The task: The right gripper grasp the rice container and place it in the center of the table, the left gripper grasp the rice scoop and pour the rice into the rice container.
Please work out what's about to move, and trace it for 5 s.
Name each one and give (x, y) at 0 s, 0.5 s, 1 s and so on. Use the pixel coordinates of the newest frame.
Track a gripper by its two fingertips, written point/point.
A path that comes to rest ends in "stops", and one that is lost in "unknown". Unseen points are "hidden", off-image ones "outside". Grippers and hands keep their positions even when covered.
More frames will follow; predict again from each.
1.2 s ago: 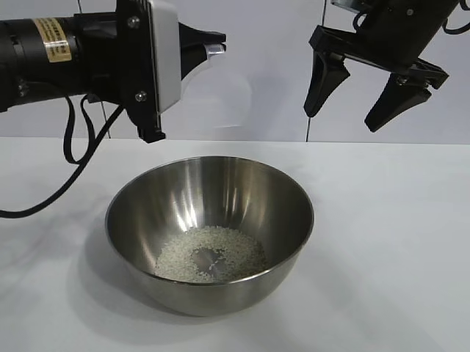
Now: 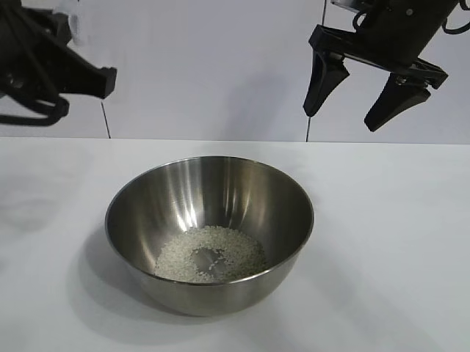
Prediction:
clear plastic rice scoop: (101, 40) (62, 102) (60, 155) (61, 200) (79, 210) (98, 218) (103, 219) stops
left gripper: (65, 23)/(70, 28) (28, 83)/(33, 87) (24, 134)/(29, 138) (25, 178)/(29, 182) (46, 193)/(50, 197) (68, 209)/(72, 213) (68, 218)/(73, 220) (49, 184)/(53, 186) (41, 82)/(46, 101) (51, 9)/(39, 39) (93, 46)/(13, 62)

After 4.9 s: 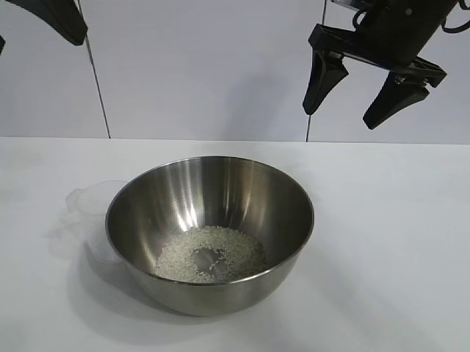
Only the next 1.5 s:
left gripper: (81, 43)/(1, 48) (111, 46)/(36, 84) (121, 51)/(53, 102) (130, 67)/(65, 117)

